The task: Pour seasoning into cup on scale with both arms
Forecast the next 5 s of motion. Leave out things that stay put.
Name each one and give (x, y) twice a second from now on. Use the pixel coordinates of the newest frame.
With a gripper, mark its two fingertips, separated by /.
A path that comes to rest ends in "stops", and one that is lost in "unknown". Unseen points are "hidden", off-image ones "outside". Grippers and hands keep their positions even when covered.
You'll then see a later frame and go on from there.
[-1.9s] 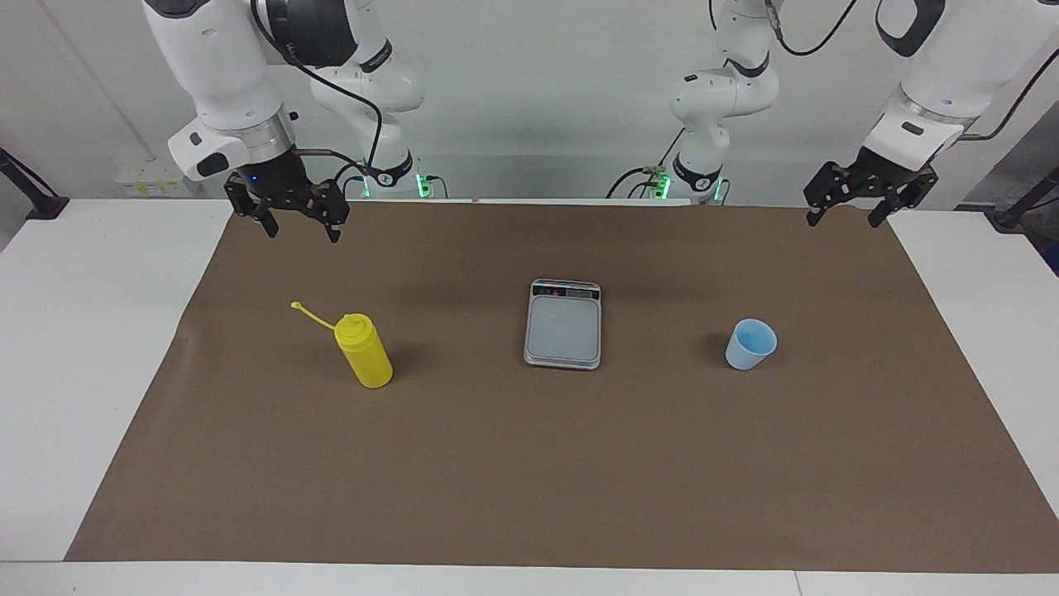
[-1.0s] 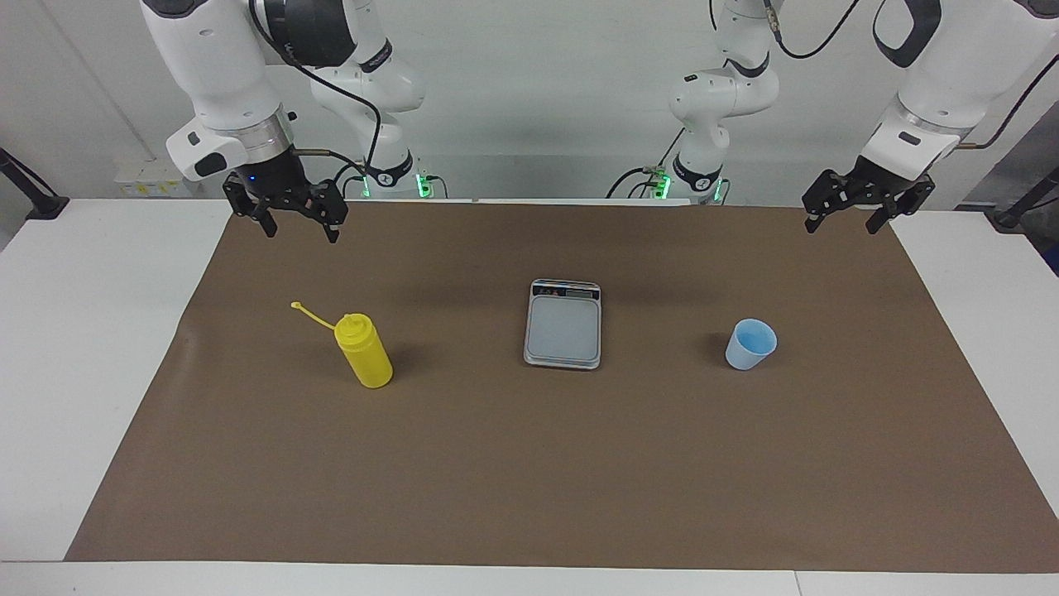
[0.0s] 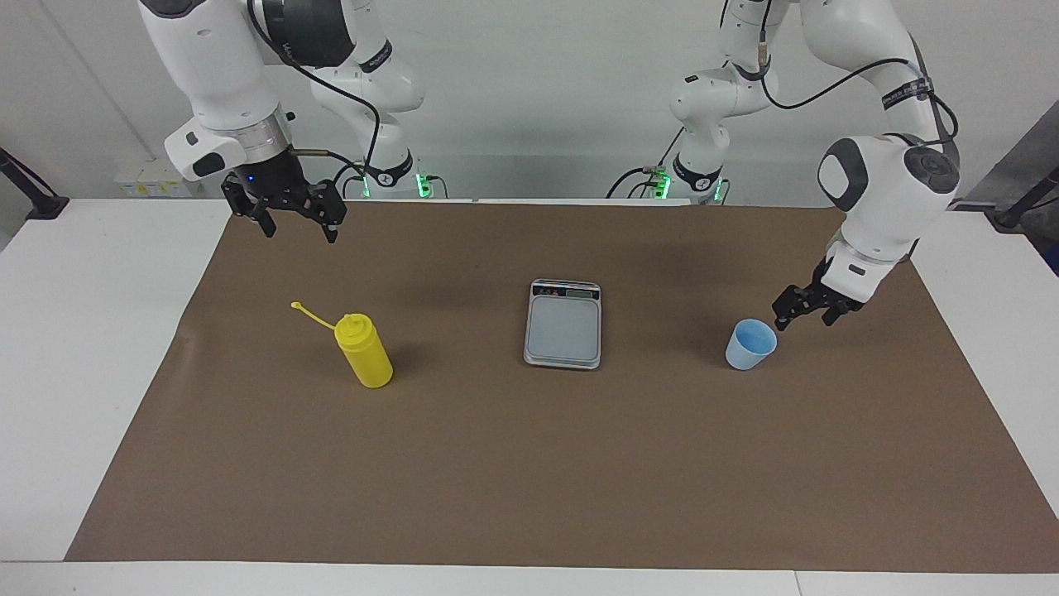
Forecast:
light blue cup: (750, 344) (750, 344) (750, 344) (751, 346) (753, 334) (680, 310) (613, 299) (579, 304) (563, 313) stops
robot's left gripper: (784, 327)/(827, 322) (760, 340)/(801, 332) (756, 346)/(785, 340) (768, 346)/(769, 346) (771, 335)/(773, 335) (700, 312)/(701, 312) (609, 286)/(610, 286) (586, 300)/(588, 300) (580, 318)/(582, 318) (578, 321)/(581, 321) (571, 322)/(588, 322)
robot's right gripper: (273, 233)/(331, 238) (273, 233)/(331, 238) (273, 233)/(331, 239) (277, 233)/(335, 238) (277, 233)/(335, 238) (277, 233)/(335, 238) (277, 233)/(335, 238) (273, 233)/(330, 239) (270, 239)/(328, 244) (267, 247)/(324, 253) (253, 253)/(312, 253)

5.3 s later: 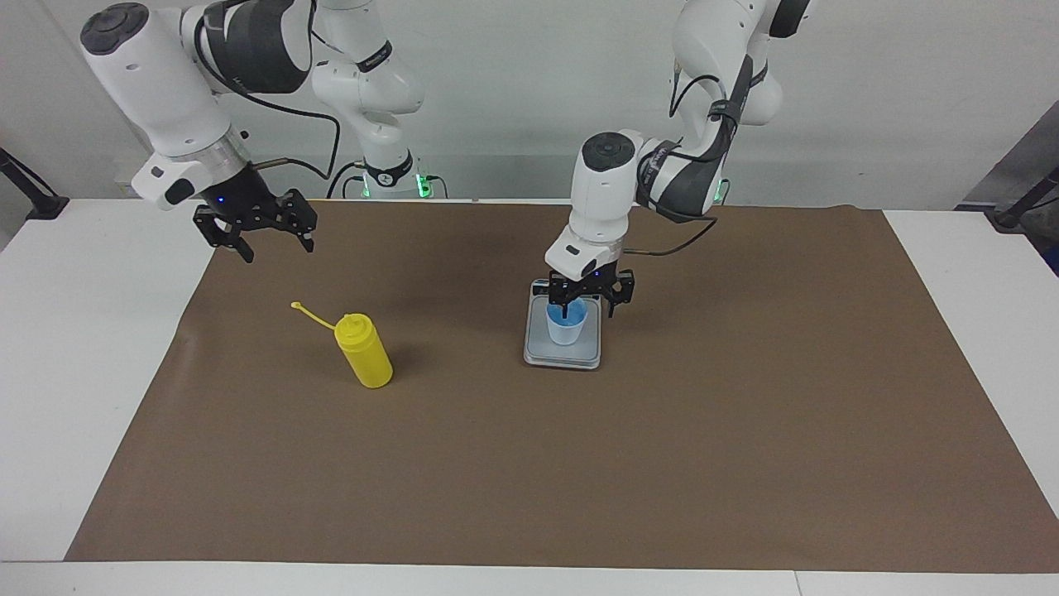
yellow squeeze bottle: (362, 349) (362, 349) (362, 349) (362, 349) (362, 349) (362, 349) (362, 349) (364, 351) (399, 356) (458, 349) (483, 341)
robot's left gripper: (566, 319)/(606, 317) (629, 303)/(681, 298) (726, 271)/(783, 270) (778, 258)/(838, 259) (789, 253)/(845, 255) (808, 237)/(865, 237) (803, 237)/(861, 237) (801, 239)/(859, 238) (806, 239)/(864, 238) (830, 237)/(886, 234) (809, 238)/(867, 236)
robot's right gripper: (253, 258)/(309, 249) (234, 284)/(286, 261) (246, 306)/(286, 272) (275, 334)/(304, 294) (296, 347)/(322, 307) (323, 363)/(348, 322) (343, 375)/(368, 334) (361, 379)/(386, 338) (402, 384)/(418, 360) (456, 377)/(469, 356) (477, 366)/(487, 346)

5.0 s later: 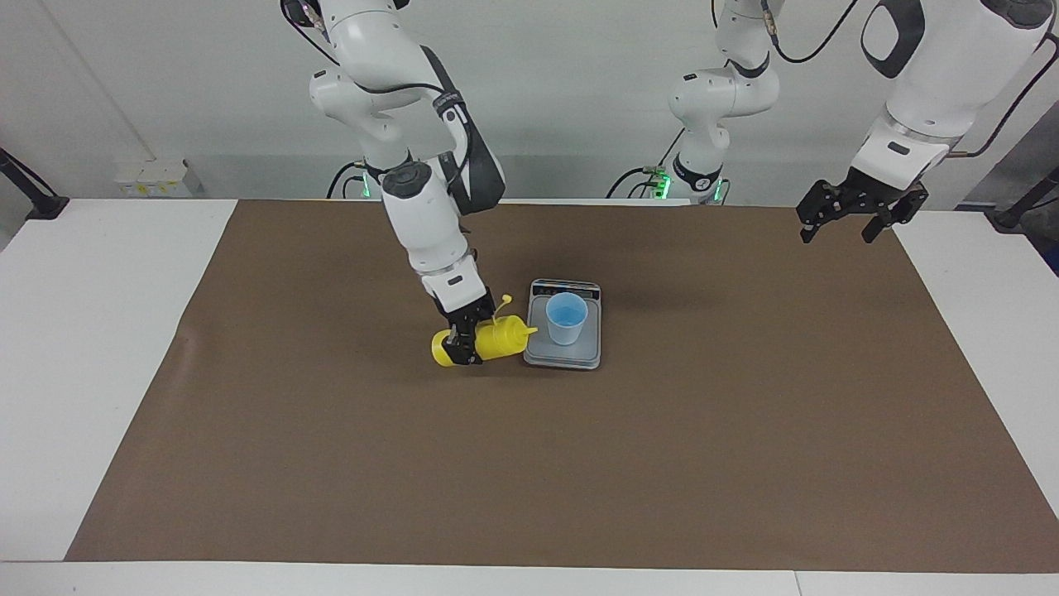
yellow squeeze bottle: (483, 341) (488, 329) (493, 319) (502, 316) (517, 308) (515, 306) (511, 303) (486, 292) (447, 293) (392, 310) (376, 331)
robot's right gripper: (477, 366)/(487, 346) (475, 352)/(480, 333) (483, 345)/(480, 329) (497, 342)/(490, 331) (516, 329)/(504, 323) (515, 327)/(500, 323) (512, 323)/(498, 318) (476, 312)/(473, 304) (433, 316)/(444, 301) (382, 333)/(399, 313) (375, 358)/(391, 335)

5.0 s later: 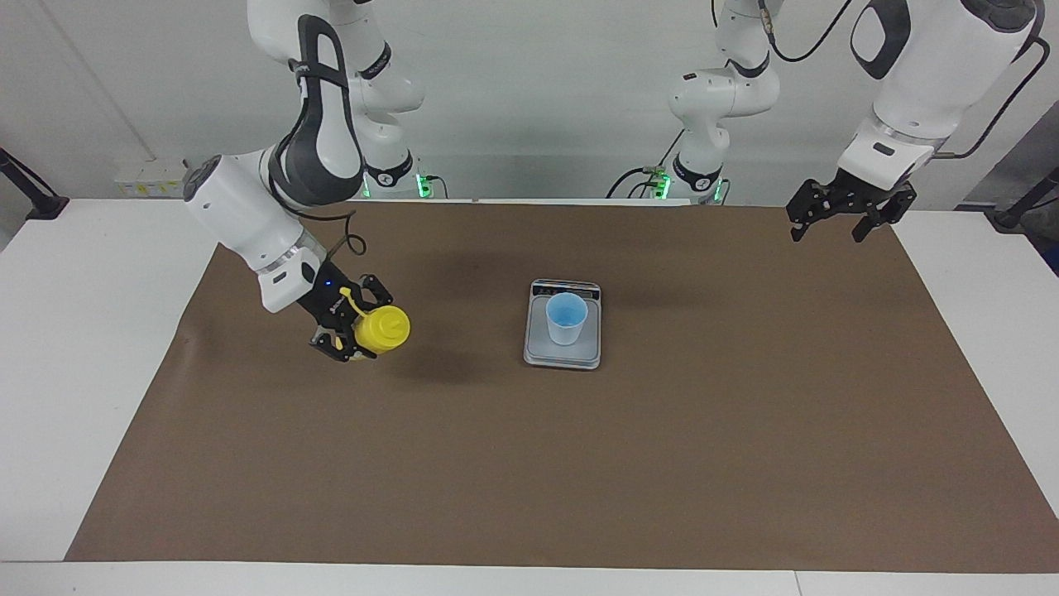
yellow squeeze bottle: (376, 331) (372, 350) (370, 358) (366, 357) stops
robot's right gripper: (375, 358)/(391, 335) (380, 377)/(396, 354) (376, 385)/(391, 363) (368, 387)/(392, 352) (361, 382)/(387, 341) (326, 360)/(349, 320) (292, 341)/(322, 300) (291, 315)/(327, 277) (314, 291)/(363, 259) (293, 258)/(355, 240) (299, 237)/(360, 238)

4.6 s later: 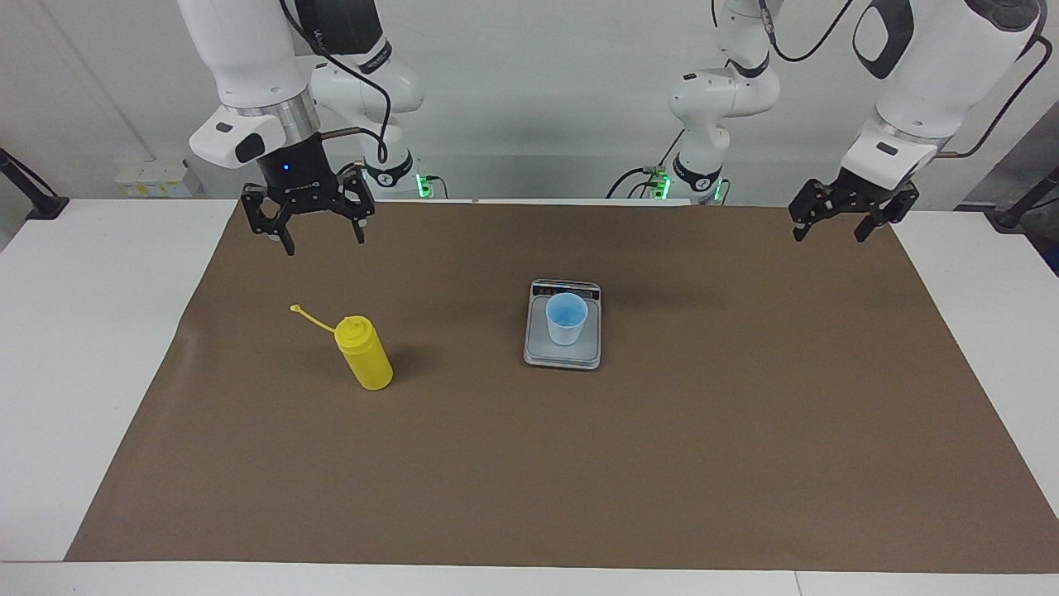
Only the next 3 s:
robot's right gripper: (294, 251)/(358, 240) (293, 234)/(353, 237) (292, 234)/(351, 238) (299, 231)/(357, 235) (298, 230)/(356, 234) (294, 228)/(352, 232) (285, 228)/(342, 233)

